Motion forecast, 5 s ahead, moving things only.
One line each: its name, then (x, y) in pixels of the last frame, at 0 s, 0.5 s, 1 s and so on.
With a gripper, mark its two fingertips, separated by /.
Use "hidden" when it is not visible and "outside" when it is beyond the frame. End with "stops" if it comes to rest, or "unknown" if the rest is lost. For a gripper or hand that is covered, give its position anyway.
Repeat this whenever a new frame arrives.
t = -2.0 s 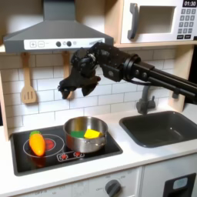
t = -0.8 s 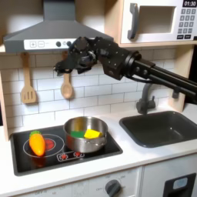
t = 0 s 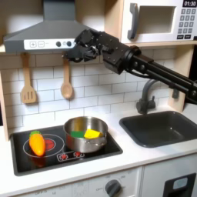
gripper: (70, 58)/(81, 57) (72, 51)/(73, 50) (72, 41)/(72, 41) (70, 39)/(70, 39) (69, 41)/(69, 41) (69, 42)/(69, 42) (70, 52)/(70, 52) (55, 61)/(65, 59) (39, 80)/(56, 75) (35, 96)/(52, 91) (29, 108)/(46, 102)

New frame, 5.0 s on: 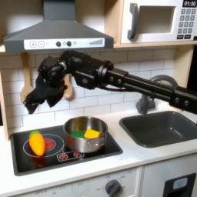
gripper: (29, 108)/(46, 102) (27, 118)/(44, 112) (27, 120)/(44, 113) (29, 116)/(47, 111) (24, 120)/(42, 114) (23, 126)/(41, 120) (26, 127)/(44, 122) (24, 134)/(42, 128) (24, 139)/(41, 133) (24, 142)/(41, 136) (28, 144)/(44, 139)

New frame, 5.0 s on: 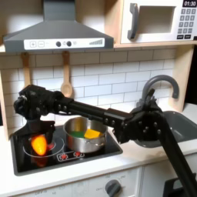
orange toy carrot: (39, 143) (41, 141) (50, 133) (59, 126) (68, 123) (77, 121) (81, 125) (83, 129) stops
gripper: (28, 144)/(44, 139) (32, 140)/(44, 135) (37, 124)/(49, 120) (50, 122)/(62, 119) (61, 121)/(73, 118) (70, 120)/(81, 117) (73, 123)/(86, 120) (72, 123)/(88, 119) (59, 124)/(77, 119) (54, 130)/(70, 125) (61, 139)/(65, 137)

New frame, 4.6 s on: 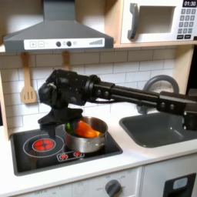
orange toy carrot: (83, 129) (83, 129) (83, 129) (83, 129) (84, 128) (85, 127) stops
steel pot: (86, 135) (86, 135) (86, 135) (86, 134) (87, 133) (88, 133) stops
gripper: (54, 132)/(69, 128) (62, 139)/(64, 139) (66, 141)/(66, 141) (70, 144)/(70, 144) (72, 144)/(72, 144) (75, 142)/(75, 142) (75, 142)/(75, 142) (69, 149)/(69, 149) (68, 152)/(68, 152) (72, 152)/(72, 152) (76, 149)/(76, 149)

